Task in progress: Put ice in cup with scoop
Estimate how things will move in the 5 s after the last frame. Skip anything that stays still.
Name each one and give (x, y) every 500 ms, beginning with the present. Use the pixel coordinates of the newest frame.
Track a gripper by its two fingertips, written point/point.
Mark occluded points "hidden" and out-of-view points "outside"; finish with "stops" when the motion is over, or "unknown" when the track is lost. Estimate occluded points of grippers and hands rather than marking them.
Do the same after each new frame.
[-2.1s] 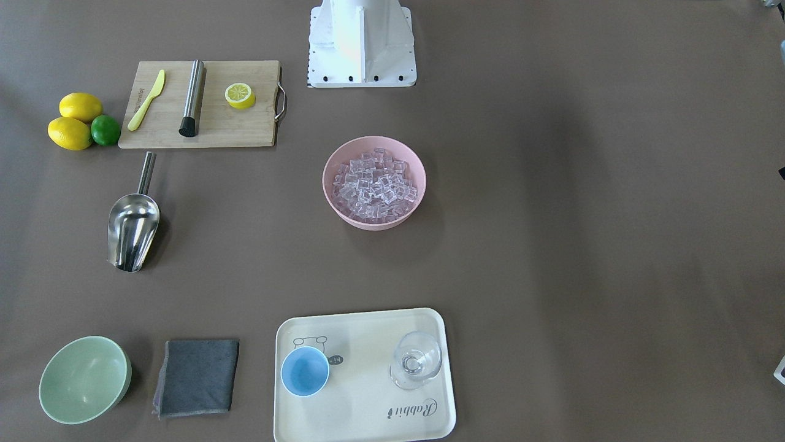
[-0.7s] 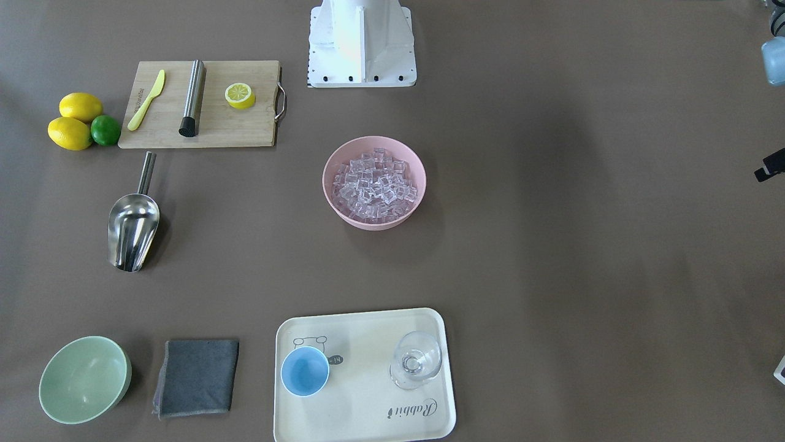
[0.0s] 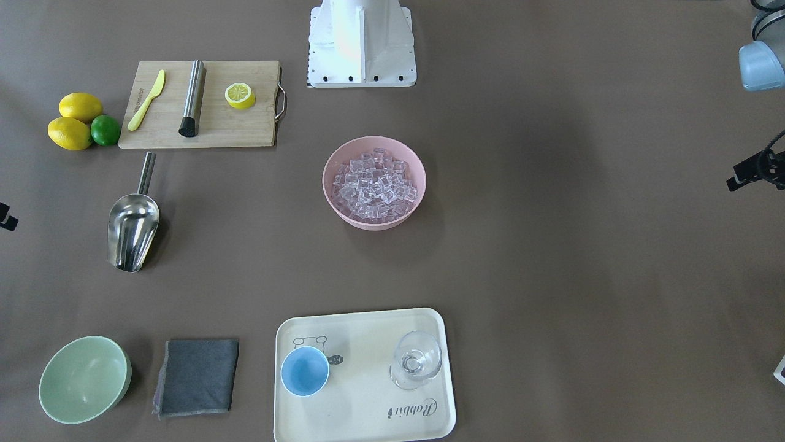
metal ice scoop: (135, 222) (135, 222) (135, 222) (135, 222) (133, 223) (130, 223) (141, 210) (158, 192) (174, 173) (198, 157) (224, 141)
left gripper: (16, 225)/(0, 231) (99, 194)/(47, 208) (154, 174)/(88, 192) (169, 169)/(118, 186) (163, 168)/(127, 179) (152, 168)/(131, 171) (148, 157)/(133, 159) (147, 142)/(133, 145) (146, 126)/(134, 132) (160, 120)/(151, 128) (178, 116)/(172, 127)
right gripper: (729, 187)/(780, 206) (658, 185)/(708, 205) (590, 182)/(636, 205) (526, 175)/(567, 207) (493, 177)/(526, 212) (467, 180)/(492, 218) (451, 178)/(468, 218) (439, 175)/(449, 215) (428, 171)/(430, 213) (424, 167)/(424, 210) (422, 164)/(421, 208)

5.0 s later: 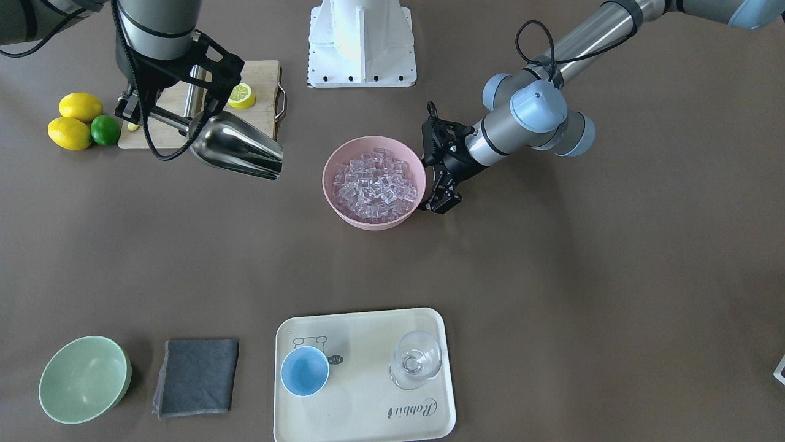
metal ice scoop: (226, 140) (261, 134) (292, 130) (299, 137) (300, 144) (300, 150) (300, 155) (307, 164) (315, 171) (325, 176) (336, 181)
left gripper: (179, 115)/(173, 126) (219, 110)/(213, 122) (255, 106)/(249, 119) (263, 112)/(256, 124) (265, 117)/(258, 129) (265, 121)/(258, 134) (265, 126)/(258, 138) (272, 135)/(265, 146) (281, 143)/(274, 154) (293, 149)/(285, 160) (305, 155)/(296, 166)

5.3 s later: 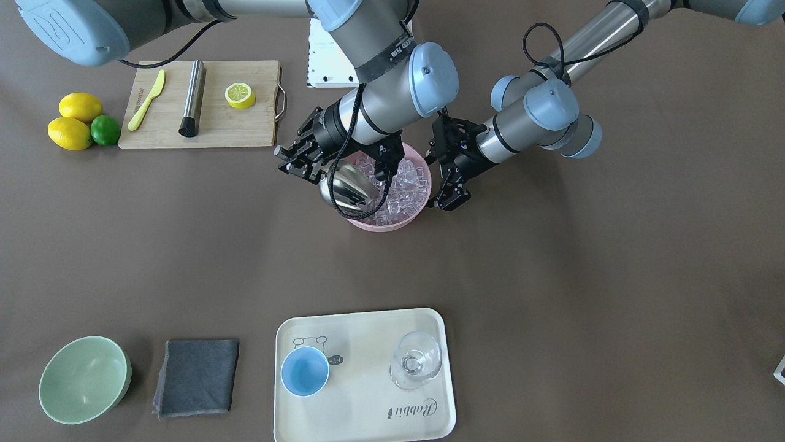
metal ice scoop: (342, 184) (351, 189) (354, 193) (355, 197) (354, 198) (353, 199) (358, 198) (362, 196) (364, 198) (315, 238) (266, 279)
pink bowl of ice cubes: (380, 185) (379, 187) (379, 194) (379, 200) (380, 202) (380, 203) (380, 205) stops
left gripper: (312, 158)/(303, 169) (320, 164)/(311, 175) (324, 169)/(316, 180) (325, 172)/(317, 183) (323, 173)/(315, 184) (320, 174)/(313, 184) (323, 170)/(315, 179) (325, 165)/(317, 174) (325, 163)/(317, 171) (287, 198)/(277, 205) (249, 234)/(237, 239)
right gripper: (424, 161)/(428, 206) (423, 162)/(429, 206) (422, 163)/(431, 207) (422, 168)/(432, 212) (426, 178)/(431, 224) (430, 189)/(429, 237) (430, 191)/(428, 238) (429, 192)/(428, 239) (428, 194)/(427, 239) (433, 194)/(436, 239) (438, 194)/(445, 239)

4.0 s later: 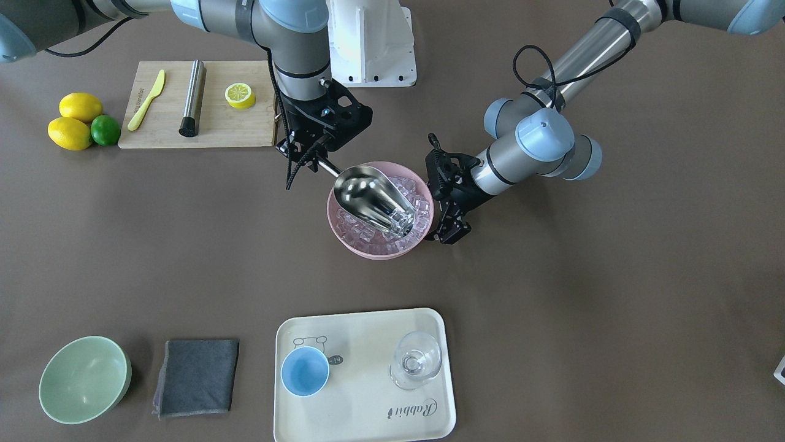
metal ice scoop: (367, 195) (318, 236) (269, 276) (225, 313) (238, 318) (250, 322) (265, 300) (274, 290) (274, 296) (269, 312) (198, 305)
left gripper: (328, 161)/(319, 169) (289, 196)/(279, 203) (251, 232)/(239, 237) (217, 264)/(203, 268) (230, 267)/(216, 271) (244, 270)/(229, 275) (260, 253)/(245, 258) (269, 246)/(254, 251) (269, 253)/(254, 258) (264, 269)/(249, 274) (195, 250)/(180, 254)
right gripper: (428, 194)/(427, 239) (433, 194)/(436, 239) (438, 194)/(445, 239) (450, 194)/(461, 238) (529, 193)/(556, 236) (609, 193)/(651, 233) (713, 193)/(768, 215) outside outside outside outside

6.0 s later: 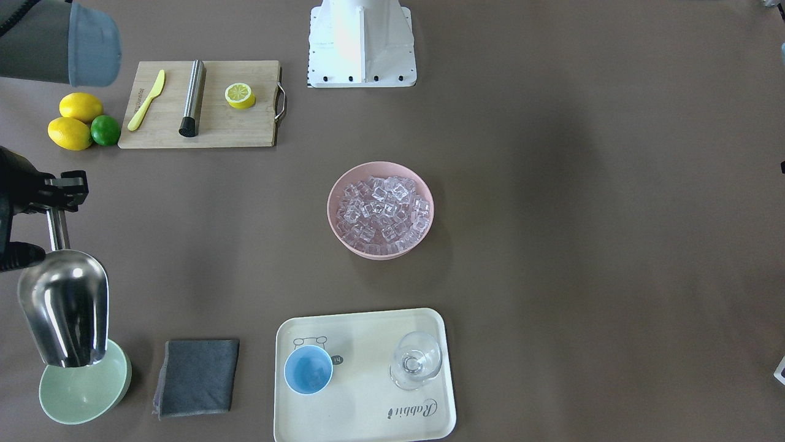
metal ice scoop: (64, 291) (77, 240) (94, 211) (118, 213) (142, 216) (144, 217) stops
left gripper: (63, 215)/(48, 217) (82, 172)/(67, 174) (103, 150)/(88, 152) (126, 158)/(112, 159) (149, 165)/(136, 166) (162, 167)/(140, 187) (146, 173)/(111, 202) (95, 188)/(45, 208) outside outside outside

